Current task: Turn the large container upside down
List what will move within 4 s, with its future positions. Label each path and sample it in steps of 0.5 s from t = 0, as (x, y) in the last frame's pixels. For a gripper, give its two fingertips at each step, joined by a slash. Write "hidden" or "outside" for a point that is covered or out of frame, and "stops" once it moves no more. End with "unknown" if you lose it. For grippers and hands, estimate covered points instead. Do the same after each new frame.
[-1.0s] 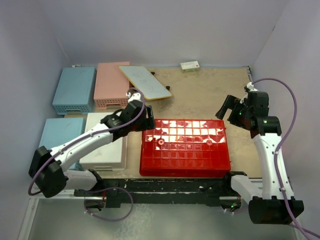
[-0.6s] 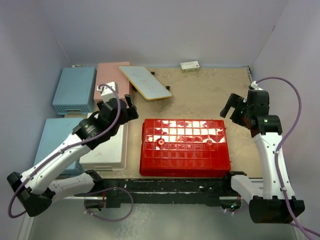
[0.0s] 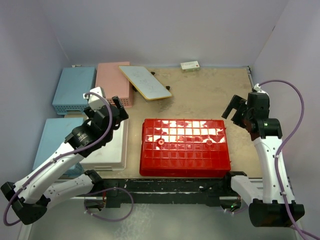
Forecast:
robot's left gripper: (105, 113)/(122, 106) (93, 116)/(110, 106) (88, 118)/(103, 108) (89, 119)/(105, 109) (94, 117)/(111, 109) (98, 115)/(114, 108) (100, 116)/(116, 109) stops

